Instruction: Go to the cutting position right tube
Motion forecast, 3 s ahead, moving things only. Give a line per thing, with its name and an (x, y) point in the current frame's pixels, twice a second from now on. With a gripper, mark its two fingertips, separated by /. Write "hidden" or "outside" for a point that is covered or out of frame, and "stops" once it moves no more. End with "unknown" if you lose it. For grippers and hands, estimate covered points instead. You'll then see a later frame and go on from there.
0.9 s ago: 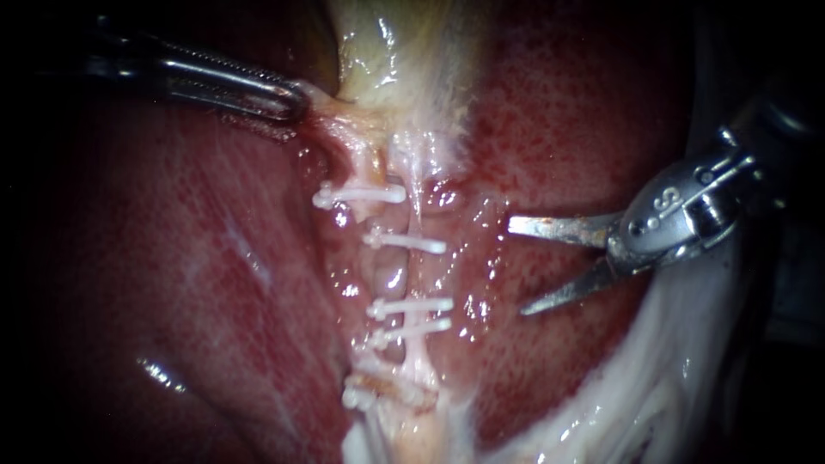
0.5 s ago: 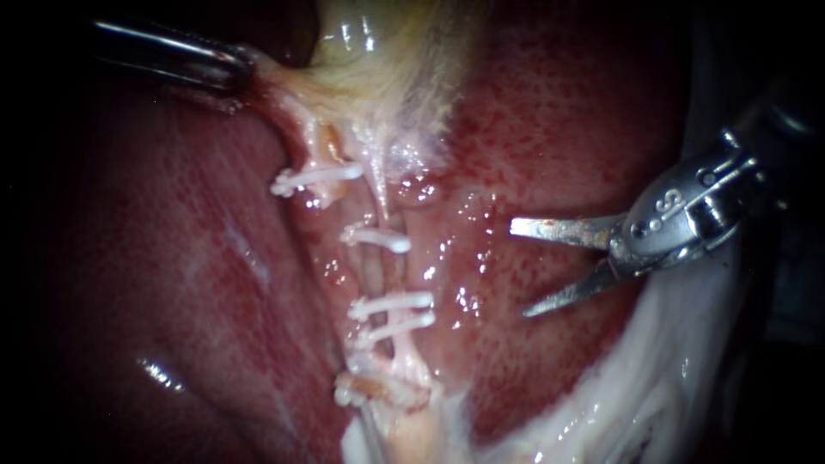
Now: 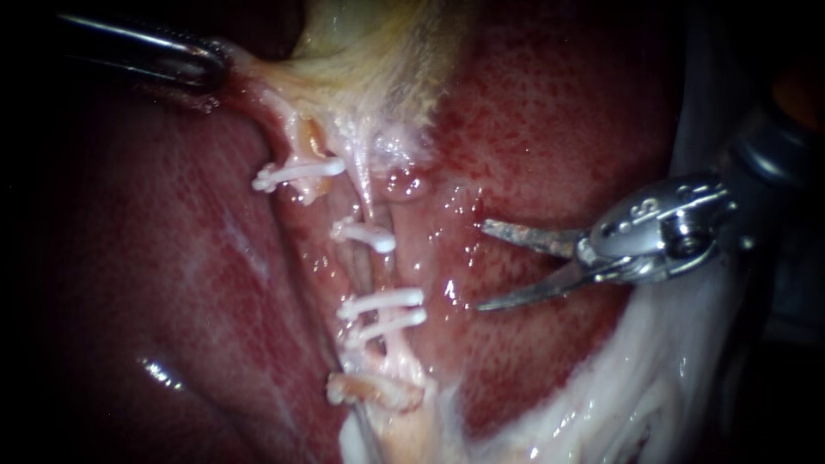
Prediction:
thin tissue tube with white clips: (383, 266) (383, 266) (383, 266) (383, 266) (376, 267) (368, 268) (366, 268)
right gripper: (483, 226)/(473, 308) (434, 246)/(421, 313) (393, 243)/(395, 303) (377, 258)/(381, 316) (346, 265)/(356, 325) (307, 273)/(329, 330) (282, 269)/(305, 325)

